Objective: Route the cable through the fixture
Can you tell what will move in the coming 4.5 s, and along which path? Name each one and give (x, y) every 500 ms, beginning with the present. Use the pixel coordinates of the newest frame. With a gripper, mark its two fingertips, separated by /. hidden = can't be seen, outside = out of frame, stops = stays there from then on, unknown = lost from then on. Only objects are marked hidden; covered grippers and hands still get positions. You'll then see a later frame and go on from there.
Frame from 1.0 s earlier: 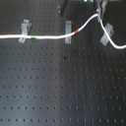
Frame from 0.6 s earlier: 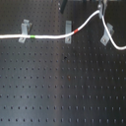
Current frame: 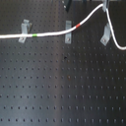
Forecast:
white cable with colored bands: (75, 28) (75, 30) (74, 32) (72, 33) (70, 33) (70, 31) (70, 30) (70, 34) (68, 35) (65, 36)
robot gripper: (104, 11)/(107, 10) (106, 12)/(108, 11) (104, 14)/(106, 12) (101, 16)/(102, 15) (98, 19)/(99, 17) (100, 19)/(101, 17) (103, 18)/(105, 17) (102, 21)/(104, 20) (100, 26)/(102, 26) (95, 30)/(97, 29)

